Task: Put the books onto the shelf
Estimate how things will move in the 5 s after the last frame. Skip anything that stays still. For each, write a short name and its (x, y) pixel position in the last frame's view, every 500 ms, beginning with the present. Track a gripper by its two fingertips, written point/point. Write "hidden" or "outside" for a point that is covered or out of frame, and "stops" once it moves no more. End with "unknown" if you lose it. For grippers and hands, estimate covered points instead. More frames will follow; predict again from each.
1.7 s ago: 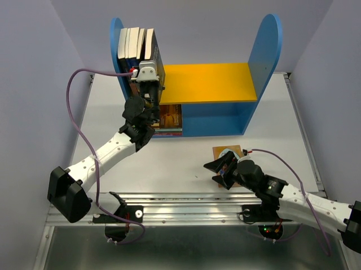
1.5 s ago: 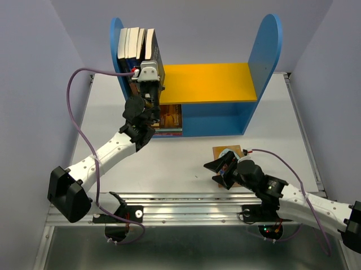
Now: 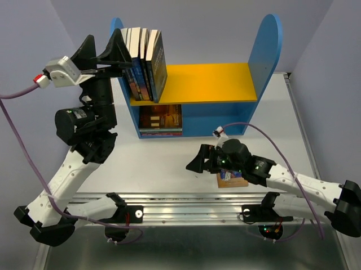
robot's left gripper: (91, 35)/(117, 28) (109, 96)/(126, 88) (117, 142)/(128, 132) (117, 151)/(128, 140) (121, 151)/(133, 140) stops
robot's right gripper: (186, 167)/(198, 167) (173, 99)/(192, 96) (163, 75)/(185, 72) (156, 73)/(176, 68) (159, 78)/(179, 73) (163, 85)/(181, 76) (154, 97)/(165, 89) (153, 98)/(162, 91) (154, 96)/(161, 91) (154, 96)/(161, 90) (164, 111)/(181, 101)

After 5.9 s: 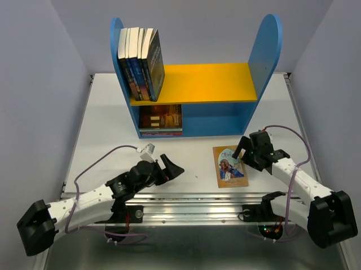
orange Othello book: (230, 166) (225, 166) (213, 166) (208, 165) (207, 162) (207, 160) (203, 154) (199, 153) (196, 156) (189, 155) (180, 147)
robot's left gripper: (171, 174)/(183, 169) (184, 169)/(198, 164) (188, 170)/(199, 166) (193, 169)/(195, 168) (193, 170)/(196, 169) (191, 168)/(197, 166) (178, 159)/(189, 155) (176, 159)/(187, 157) (182, 153)/(188, 153) (183, 151)/(183, 151) (170, 142)/(170, 141)
robot's right gripper: (233, 156)/(249, 164) (225, 159)/(241, 165) (212, 166)/(223, 169) (210, 163)/(219, 166) (212, 160)/(216, 162) (213, 161)/(213, 161) (212, 156)/(212, 156) (209, 155)/(209, 155) (207, 159)/(207, 159) (204, 157)/(208, 156) (209, 160)/(214, 163)

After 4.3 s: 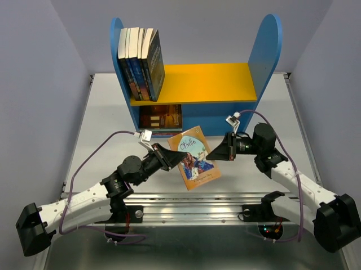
orange Othello book: (194, 158) (182, 150) (178, 142) (177, 142) (178, 143) (178, 141) (177, 132) (172, 125) (170, 122) (170, 119) (171, 119)
robot's left gripper: (185, 152)/(185, 152) (174, 145)/(174, 145) (169, 139)/(170, 139) (169, 140)/(169, 140) (166, 148)/(170, 139) (159, 160)/(166, 149) (147, 162)/(157, 152) (139, 164)/(148, 154) (137, 165)/(147, 154) (136, 165)/(143, 155) (136, 166)/(143, 155)
robot's right gripper: (206, 158)/(206, 158) (207, 159)/(213, 159) (202, 162)/(206, 166) (190, 153)/(195, 159) (193, 149)/(193, 149) (191, 147)/(191, 147) (189, 139)/(189, 139) (185, 129)/(185, 129) (185, 125)/(185, 125) (184, 121)/(189, 122) (189, 125)/(194, 126)

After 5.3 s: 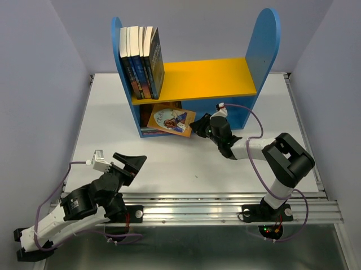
orange Othello book: (171, 120) (169, 119) (164, 114) stops
robot's left gripper: (137, 167)/(145, 156) (137, 168)/(144, 157) (137, 168)/(143, 157) (137, 169)/(143, 157) (137, 169)/(144, 158) (137, 169)/(144, 158) (137, 170)/(144, 159) (137, 170)/(145, 159) (142, 169)/(153, 158) (145, 142)/(145, 142) (151, 136)/(151, 136)
robot's right gripper: (192, 123)/(193, 124) (190, 119)/(190, 119) (185, 114)/(185, 114) (183, 113)/(183, 113) (184, 113)/(184, 113) (182, 114)/(182, 114) (180, 114)/(181, 114) (177, 114)/(186, 114) (177, 127)/(190, 125) (181, 133)/(181, 133) (178, 130)/(178, 130)

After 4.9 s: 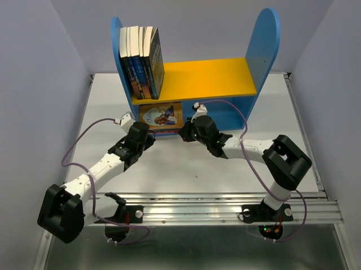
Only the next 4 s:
robot's left gripper: (151, 137)/(151, 137) (150, 135)/(150, 135) (148, 130)/(148, 130) (137, 131)/(137, 131) (128, 144)/(128, 144) (125, 145)/(125, 145) (125, 145)/(125, 145) (119, 153)/(130, 140) (117, 156)/(130, 142)
robot's right gripper: (179, 131)/(179, 131) (177, 130)/(177, 130) (175, 127)/(175, 127) (167, 137)/(167, 137) (154, 132)/(154, 132) (153, 127)/(153, 127) (152, 127)/(152, 127) (172, 137)/(176, 136) (198, 142)/(217, 145)

